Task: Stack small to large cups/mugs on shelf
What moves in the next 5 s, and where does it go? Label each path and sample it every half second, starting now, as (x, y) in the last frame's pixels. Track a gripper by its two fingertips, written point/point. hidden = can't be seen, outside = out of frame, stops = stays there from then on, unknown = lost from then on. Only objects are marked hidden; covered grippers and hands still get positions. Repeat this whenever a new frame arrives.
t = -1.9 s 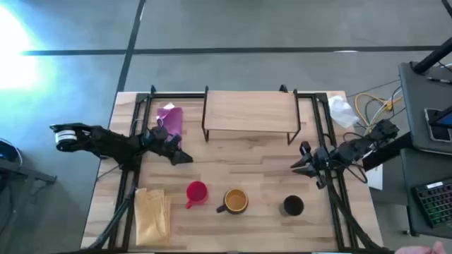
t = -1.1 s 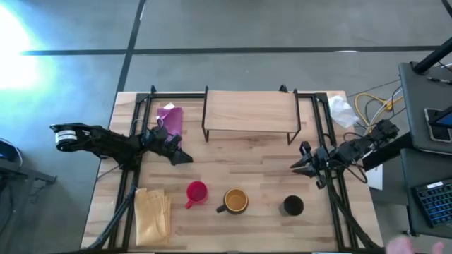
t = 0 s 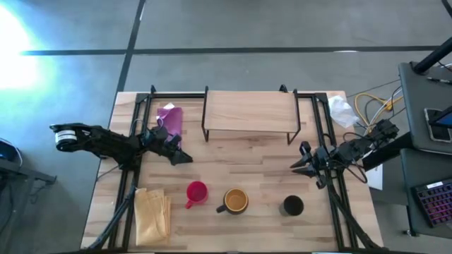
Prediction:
robot's left gripper: (193, 159)/(194, 161) (193, 159)/(194, 161) (193, 159)/(194, 161) (193, 159)/(194, 161) (197, 154)/(198, 154) (188, 160)/(181, 163) (201, 145)/(199, 152) (211, 128)/(211, 135) (233, 114)/(233, 120) (205, 125)/(207, 131) (190, 136)/(192, 142)
robot's right gripper: (291, 170)/(290, 168) (290, 162)/(289, 159) (314, 158)/(312, 154) (274, 161)/(274, 158) (255, 161)/(256, 158) (265, 147)/(266, 145) (266, 128)/(267, 125) (263, 128)/(263, 126) (262, 124)/(263, 122) (276, 128)/(279, 121) (302, 167)/(308, 162)

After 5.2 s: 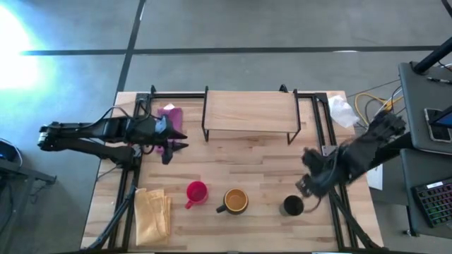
dark gray tumbler: (292, 206) (292, 206) (292, 206) (290, 207) (287, 205) (277, 181) (266, 139) (279, 110) (282, 107) stops
robot's right gripper: (305, 184)/(312, 179) (296, 204)/(304, 201) (297, 202)/(305, 200) (298, 204)/(305, 202) (298, 201)/(299, 201) (286, 174)/(286, 174) (274, 131)/(274, 131) (292, 101)/(292, 101) (288, 97)/(288, 97) (291, 101)/(291, 101) (293, 101)/(293, 100)

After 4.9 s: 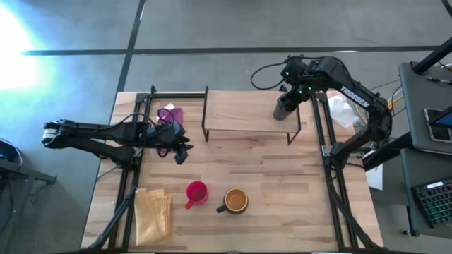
black mug with yellow interior: (234, 202) (234, 202) (234, 202) (234, 202) (234, 202) (234, 202) (234, 202) (234, 202) (235, 199) (237, 187) (238, 175)
robot's left gripper: (191, 141)/(194, 146) (191, 141)/(194, 146) (191, 141)/(194, 146) (191, 141)/(194, 146) (192, 147)/(194, 152) (192, 148)/(193, 154) (182, 154)/(182, 160) (176, 152)/(177, 158) (173, 150)/(174, 156) (171, 148)/(173, 154) (172, 145)/(175, 151)
robot's right gripper: (293, 100)/(293, 100) (291, 101)/(294, 99) (288, 103)/(293, 100) (293, 92)/(299, 88) (282, 120)/(287, 116) (260, 184)/(266, 181) (244, 196)/(251, 192) (242, 192)/(247, 186) (242, 194)/(244, 191) (240, 176)/(240, 176) (241, 162)/(241, 162)

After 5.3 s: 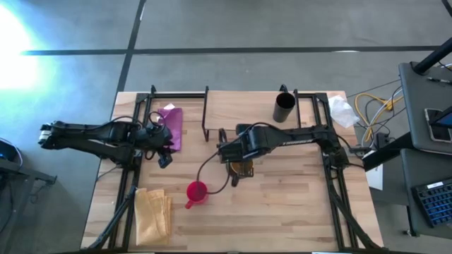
black mug with yellow interior: (239, 168) (241, 174) (243, 176) (244, 176) (244, 176) (244, 176) (244, 176) (246, 176) (248, 174) (249, 173) (246, 132)
robot's left gripper: (174, 145)/(177, 151) (177, 145)/(179, 151) (177, 145)/(179, 151) (192, 151)/(195, 156) (217, 156)/(221, 159) (236, 168)/(240, 170) (233, 168)/(239, 171) (237, 169)/(242, 172) (236, 167)/(238, 168) (239, 162)/(240, 162) (236, 116)/(236, 116)
robot's right gripper: (240, 152)/(240, 152) (240, 159)/(240, 159) (241, 165)/(241, 162) (244, 157)/(244, 150) (262, 151)/(268, 146) (293, 168)/(299, 163) (298, 175)/(304, 169) (298, 175)/(304, 170) (298, 175)/(304, 170) (298, 175)/(303, 169) (296, 171)/(301, 166)

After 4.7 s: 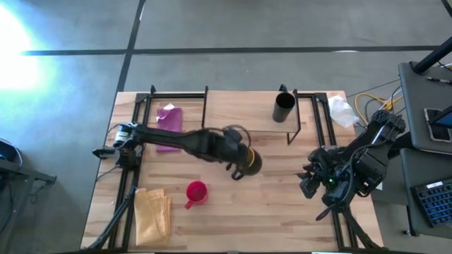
black mug with yellow interior: (248, 162) (244, 111) (242, 114) (242, 115) (242, 115) (243, 114) (243, 113) (244, 113) (245, 112) (245, 112) (249, 111)
robot's left gripper: (238, 150)/(238, 150) (232, 102)/(232, 102) (234, 103)/(234, 103) (234, 101)/(234, 101) (236, 103)/(236, 103) (237, 102)/(237, 102) (237, 101)/(239, 103) (239, 98)/(240, 100) (231, 94)/(233, 95) (226, 109)/(227, 111) (237, 116)/(239, 118)
robot's right gripper: (297, 174)/(303, 168) (291, 167)/(295, 163) (270, 146)/(270, 146) (255, 141)/(255, 141) (257, 135)/(257, 135) (251, 133)/(251, 133) (252, 131)/(252, 131) (252, 131)/(252, 131) (252, 131)/(252, 131) (260, 129)/(260, 129) (269, 124)/(269, 124)

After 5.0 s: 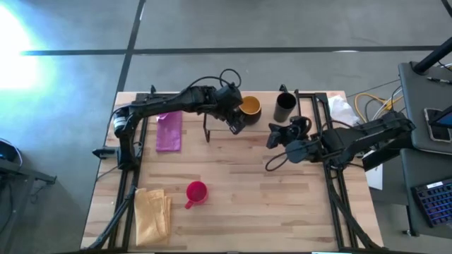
red mug: (197, 194) (197, 194) (197, 194) (197, 194) (197, 194) (197, 194) (197, 194) (197, 194) (198, 200) (206, 201) (206, 201)
robot's left gripper: (237, 116)/(239, 118) (241, 118)/(242, 120) (242, 120)/(243, 122) (236, 118)/(238, 120) (220, 121)/(221, 123) (189, 142)/(191, 143) (188, 175)/(192, 178) (191, 185)/(195, 189) (192, 185)/(194, 188) (199, 188)/(202, 191) (200, 191)/(202, 194)
robot's right gripper: (269, 124)/(269, 124) (274, 122)/(274, 122) (280, 118)/(280, 118) (281, 123)/(281, 122) (281, 124)/(281, 124) (274, 143)/(276, 143) (275, 167)/(278, 165) (278, 181)/(281, 178) (279, 181)/(282, 178) (281, 181)/(284, 177) (284, 185)/(287, 182)

